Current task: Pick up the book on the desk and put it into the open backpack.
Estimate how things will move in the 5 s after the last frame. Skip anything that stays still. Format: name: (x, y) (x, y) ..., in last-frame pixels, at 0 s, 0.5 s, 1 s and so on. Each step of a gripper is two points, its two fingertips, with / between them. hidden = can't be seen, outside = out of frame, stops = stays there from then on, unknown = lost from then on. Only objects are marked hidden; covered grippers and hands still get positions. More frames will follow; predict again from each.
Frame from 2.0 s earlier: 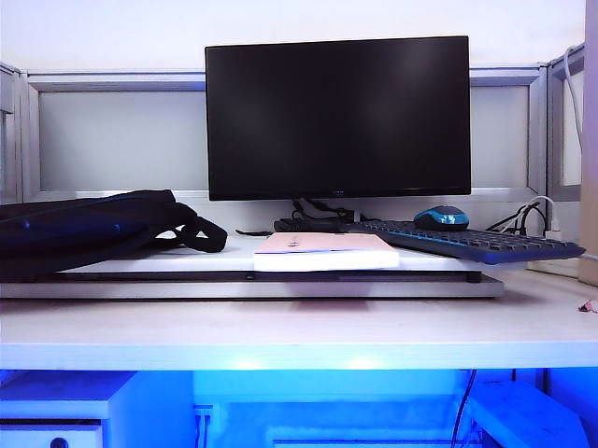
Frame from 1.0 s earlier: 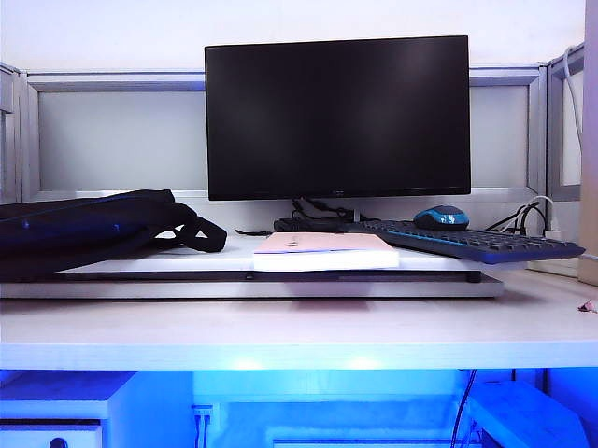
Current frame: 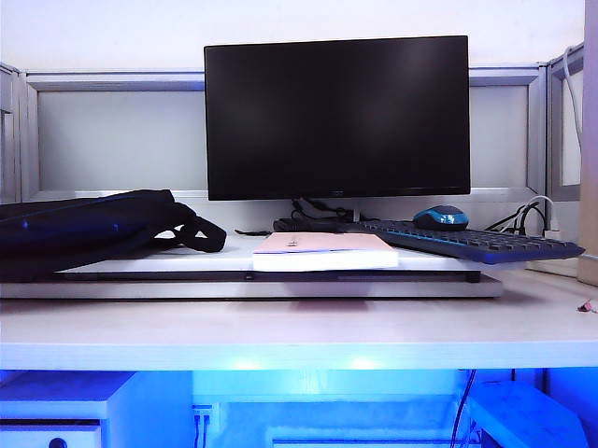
pink-covered book: (325, 252) (325, 252) (325, 252) (325, 252) (325, 252) (325, 252) (324, 252) (319, 249) (317, 247) (315, 242) (313, 236)
robot's left gripper: outside outside (15, 5)/outside outside (4, 38)/outside (9, 51)/outside (23, 100)/(52, 19) outside/(20, 31) outside/(16, 113) outside/(22, 162) (7, 232)/(32, 167)
robot's right gripper: outside outside outside/(493, 76) (396, 146)/(425, 222) (380, 201)/(406, 269) (367, 215)/(391, 278) (357, 232)/(371, 268) (359, 244)/(363, 253) (356, 239)/(359, 248) (354, 234)/(356, 243) (351, 220)/(353, 229)

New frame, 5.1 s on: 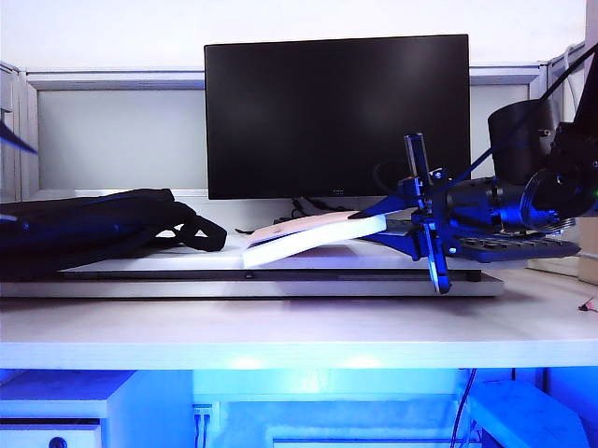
pink-covered book: (313, 235) (305, 218) (294, 212) (284, 179) (281, 174) (276, 177) (246, 112) (214, 143) (177, 156) (157, 169) (142, 181)
black backpack: (95, 232) (96, 233) (97, 233) (96, 234) (100, 234) (102, 233) (105, 203) (105, 183) (104, 178) (102, 174) (100, 173)
robot's left gripper: (11, 225)/(34, 160) (6, 236)/(31, 174) (36, 253)/(63, 192) (35, 261)/(64, 200) (84, 244)/(108, 190) (101, 206)/(102, 204) (91, 133)/(91, 131) (72, 101)/(72, 99) (69, 89)/(69, 86) (66, 71)/(65, 68) (68, 60)/(68, 57)
robot's right gripper: (351, 220)/(353, 229) (341, 199)/(342, 209) (330, 192)/(331, 202) (324, 164)/(325, 173) (320, 156)/(320, 165) (313, 155)/(314, 164) (283, 96)/(284, 106) (247, 111)/(249, 119) (205, 137)/(207, 145) (192, 174)/(195, 182) (173, 166)/(175, 174)

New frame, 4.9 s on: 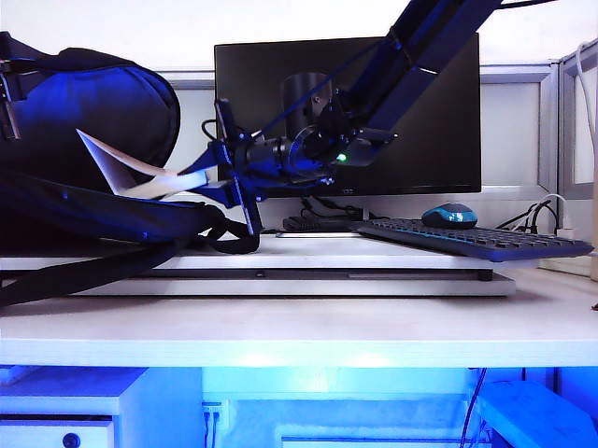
pink-covered book: (145, 178) (136, 189) (125, 202) (108, 202) (126, 213) (116, 204) (112, 204) (110, 198) hidden hidden hidden
black backpack: (100, 171) (99, 179) (99, 187) (102, 190) (106, 198) (107, 195) (107, 194) (105, 189) (102, 176) (104, 199) (107, 216)
robot's left gripper: (68, 60)/(67, 57) (78, 66)/(78, 63) (93, 105)/(93, 102) (141, 130)/(141, 125) (172, 133)/(171, 67) (175, 112)/(170, 43) (174, 118)/(170, 51) (172, 99)/(166, 31) (146, 58)/outside (123, 18)/outside outside
robot's right gripper: (178, 176)/(181, 184) (164, 150)/(166, 159) (158, 185)/(164, 205) (137, 183)/(143, 203) (148, 155)/(164, 215) (162, 179)/(165, 188) (148, 143)/(167, 209) (147, 116)/(168, 174) (154, 84)/(178, 141) (216, 58)/(246, 103) (246, 45)/(283, 82)

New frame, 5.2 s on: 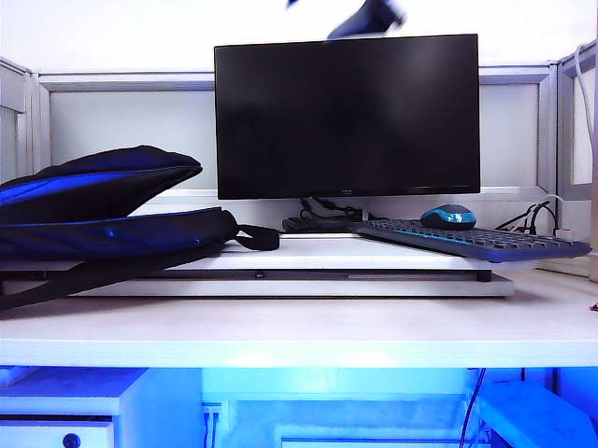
robot's right gripper: (287, 6)/(324, 39) outside outside outside outside outside outside outside outside outside outside

